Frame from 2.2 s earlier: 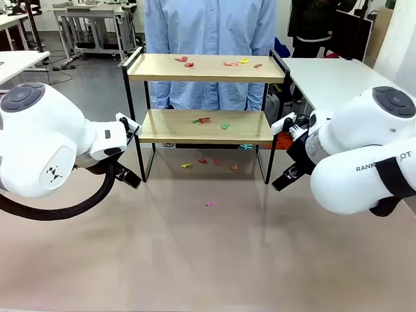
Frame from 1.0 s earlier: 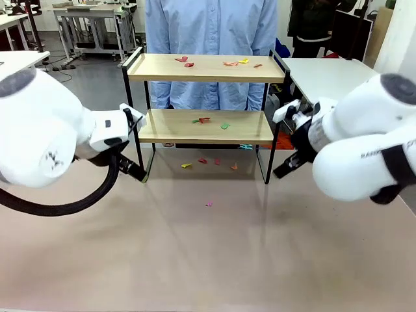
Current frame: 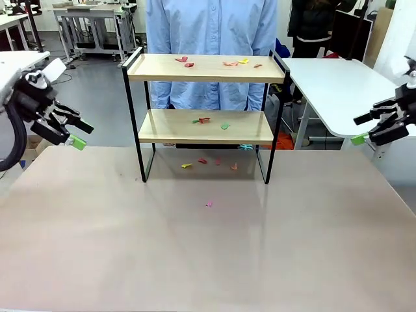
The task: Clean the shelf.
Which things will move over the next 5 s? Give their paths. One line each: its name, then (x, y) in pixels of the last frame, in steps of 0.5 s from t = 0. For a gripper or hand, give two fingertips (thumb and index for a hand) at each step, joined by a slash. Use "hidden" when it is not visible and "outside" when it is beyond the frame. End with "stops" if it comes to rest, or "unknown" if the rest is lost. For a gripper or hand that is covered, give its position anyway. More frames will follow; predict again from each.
teal microfiber duster: (248, 140) (248, 140) (248, 140) (248, 140) (248, 140) (248, 140) (248, 140) (248, 140) (264, 122) (292, 90) (302, 81)
robot's left gripper: (84, 147)/(92, 131) (86, 149)/(95, 132) (90, 139)/(98, 127) (87, 140)/(99, 131) (78, 135)/(89, 122) (71, 129)/(81, 115) (67, 127)/(78, 113) stops
robot's right gripper: (355, 123)/(352, 140) (355, 125)/(352, 143) (350, 116)/(350, 129) (339, 123)/(345, 133) (342, 122)/(347, 134) (345, 118)/(351, 130) (350, 111)/(355, 123) stops

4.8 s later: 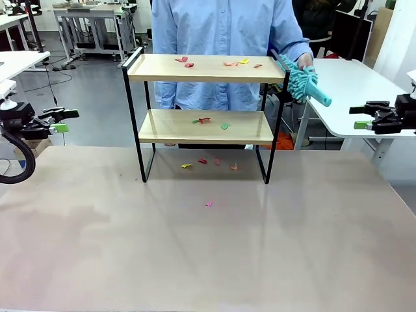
robot's right gripper: (350, 112)/(355, 124) (350, 112)/(355, 124) (350, 112)/(355, 124) (372, 82)/(372, 92) (364, 61)/(350, 67) (346, 67)/(327, 73) (349, 65)/(329, 70) (333, 87)/(309, 90) (325, 93)/(304, 96) (324, 99)/(312, 100) (322, 99)/(318, 99)

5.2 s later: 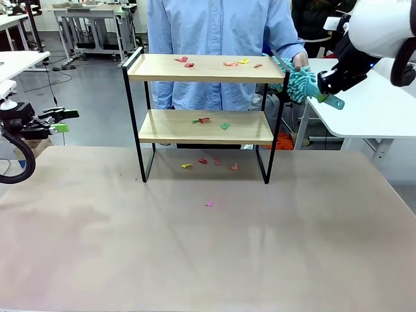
teal microfiber duster: (302, 83) (298, 86) (295, 86) (299, 90) (340, 118) (358, 165) (352, 187) (342, 190) (338, 190) stops
hand on the left: (171, 139)/(168, 144) (171, 139)/(168, 144) (171, 139)/(168, 144) (170, 139)/(166, 144) (170, 139)/(166, 144) (170, 139)/(166, 144) outside outside outside outside (222, 49)/(216, 51)
hand on the right: (297, 70)/(306, 72) (302, 71)/(318, 73) (268, 125)/(274, 131) outside outside outside outside outside outside outside outside
robot's right gripper: (324, 100)/(320, 100) (324, 101)/(320, 101) (324, 102)/(320, 102) (328, 104)/(324, 104) (394, 122)/(390, 123) outside outside (408, 165)/(409, 168) stops

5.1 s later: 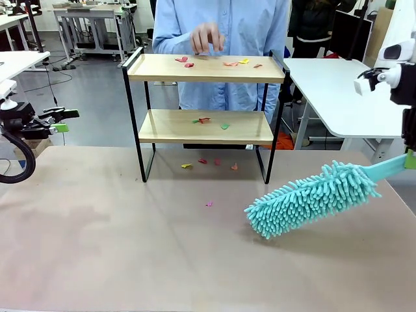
teal microfiber duster: (338, 190) (338, 190) (338, 190) (338, 190) (338, 190) (327, 178) (298, 147) (251, 100) (218, 69) (204, 56) (179, 33)
hand on the left: (222, 49)/(216, 51) (222, 52)/(216, 54) (222, 51)/(217, 52) (222, 50)/(216, 51) (220, 51)/(215, 54) (220, 55)/(215, 59) (219, 55)/(215, 59) (218, 54)/(213, 57) (217, 52)/(212, 55) (213, 61)/(207, 65) (201, 83)/(195, 88)
robot's right gripper: (409, 165)/(411, 168) (409, 165)/(411, 168) (409, 165)/(411, 168) (409, 165)/(411, 168) (409, 165)/(411, 168) (409, 165)/(411, 168) (390, 140)/(391, 142) (330, 97)/(330, 99) (276, 53)/(273, 52) (269, 58)/(266, 57) (203, 31)/(196, 29)

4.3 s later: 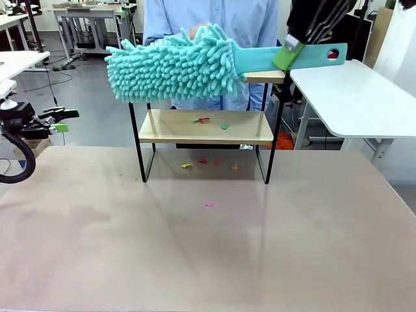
teal microfiber duster: (214, 66) (189, 42) (168, 22) (166, 19) (162, 28) (151, 43) (143, 57) (144, 60) (187, 60) (246, 60) (271, 59)
red paper scrap: hidden hidden (181, 59) (181, 59) (181, 59) hidden hidden (181, 59) (202, 61) hidden (259, 172)
red paper scrap: hidden hidden (189, 65) (189, 65) (189, 65) (189, 65) (189, 65) hidden (203, 66) hidden (253, 132)
orange paper scrap: hidden hidden (231, 64) (231, 64) (231, 64) (231, 64) (231, 64) (231, 64) hidden hidden (248, 128)
yellow paper scrap: hidden hidden (244, 61) (244, 61) (244, 61) (244, 61) (244, 61) (244, 61) (244, 61) hidden (275, 165)
orange paper scrap: hidden hidden (258, 66) (258, 66) (258, 66) (258, 66) (258, 66) (258, 66) (258, 66) hidden (280, 162)
hand on the left: (217, 52)/(212, 55) (206, 74)/(200, 79) (197, 92)/(190, 97) outside outside outside outside outside outside outside outside
robot's right gripper: (282, 68)/(279, 67) (220, 31)/(215, 30) (190, 29)/(184, 27) (170, 31)/(163, 30) (168, 34)/(161, 33) (148, 54)/(142, 53) (139, 69)/(134, 68) (143, 72)/(137, 71) (189, 71)/(184, 70) (262, 76)/(256, 75) (286, 76)/(280, 75)

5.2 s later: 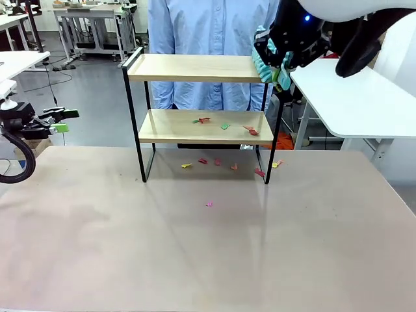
teal microfiber duster: (270, 59) (254, 16) (204, 79) (225, 146) (263, 214) stops
robot's right gripper: (282, 78)/(276, 78) (275, 33)/(269, 32) (255, 88)/(251, 89) (314, 167)/(314, 171) (328, 195)/(328, 199) stops

